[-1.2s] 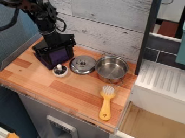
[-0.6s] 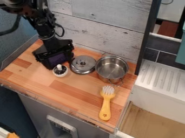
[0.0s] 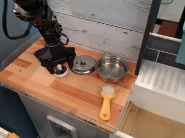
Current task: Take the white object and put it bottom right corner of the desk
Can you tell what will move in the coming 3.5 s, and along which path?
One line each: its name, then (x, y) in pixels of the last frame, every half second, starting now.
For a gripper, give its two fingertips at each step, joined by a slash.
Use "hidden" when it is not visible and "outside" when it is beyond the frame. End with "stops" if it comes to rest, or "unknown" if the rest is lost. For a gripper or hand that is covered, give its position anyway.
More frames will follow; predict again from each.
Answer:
white toy mushroom: (60, 71) (61, 71) (61, 71) (66, 71) (70, 71) (75, 81) (80, 91) (84, 99)
black robot gripper: (52, 74)/(71, 69) (54, 73)/(68, 69) (58, 73)/(65, 71) (62, 74)/(70, 72) (66, 75)/(74, 72) (71, 84)/(79, 82) (76, 93)/(84, 92) (79, 101)/(88, 101)

